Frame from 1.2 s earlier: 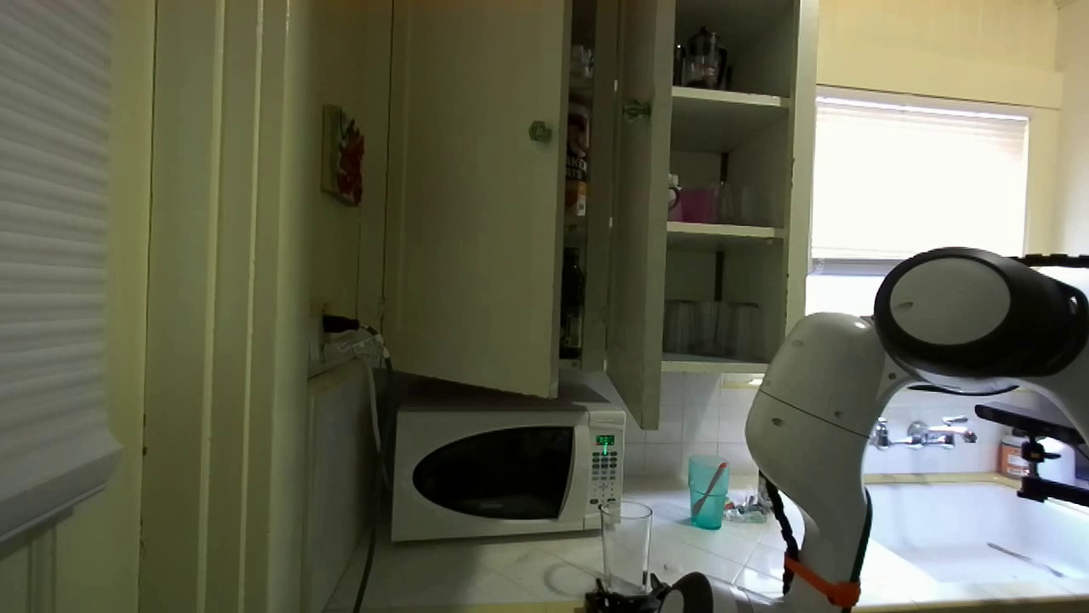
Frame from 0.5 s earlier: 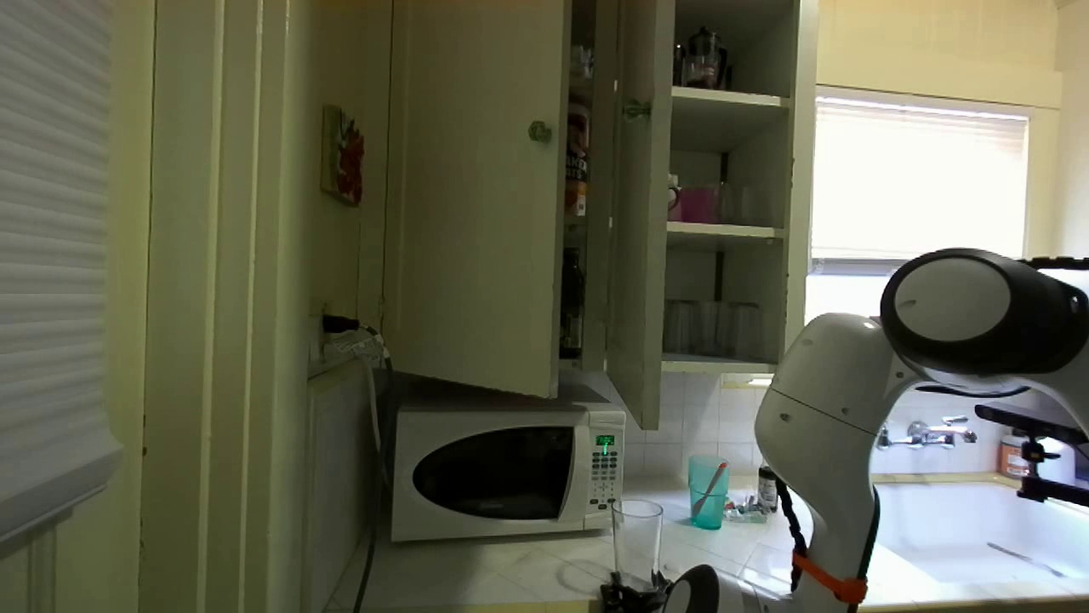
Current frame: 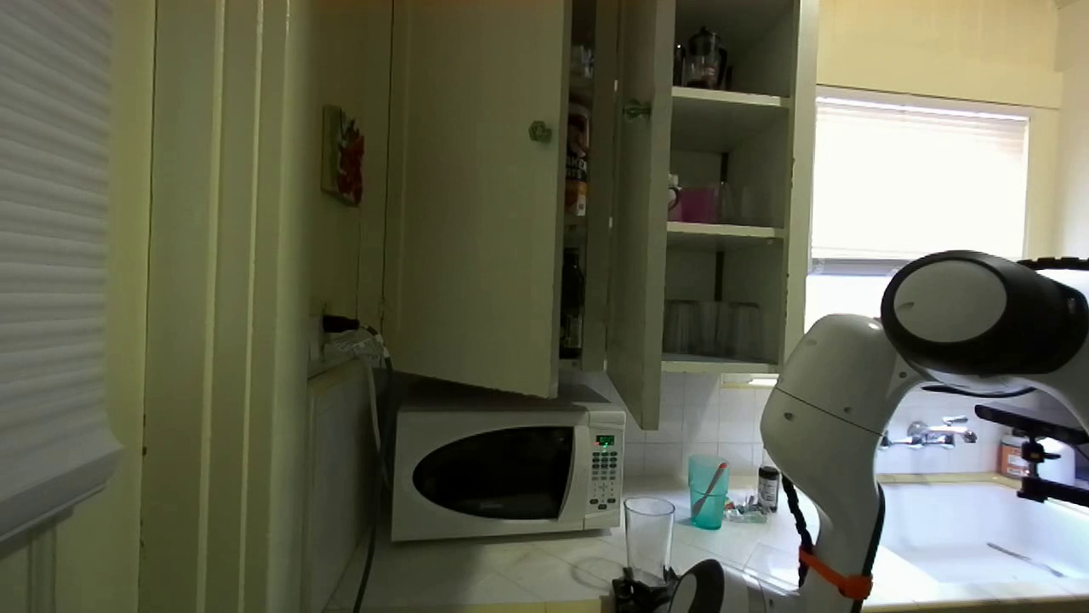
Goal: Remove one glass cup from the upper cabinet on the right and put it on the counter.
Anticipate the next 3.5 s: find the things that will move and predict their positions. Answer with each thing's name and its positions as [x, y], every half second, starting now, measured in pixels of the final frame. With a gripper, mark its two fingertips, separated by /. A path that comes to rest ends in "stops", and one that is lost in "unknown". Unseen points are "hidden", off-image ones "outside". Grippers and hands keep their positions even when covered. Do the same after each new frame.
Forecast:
gripper: [664, 572]/[625, 574] [671, 572]/[623, 574] [673, 577]/[624, 577] [664, 587]/[614, 589] [675, 592]/[624, 595] outside [753, 609]/outside [771, 581]/outside

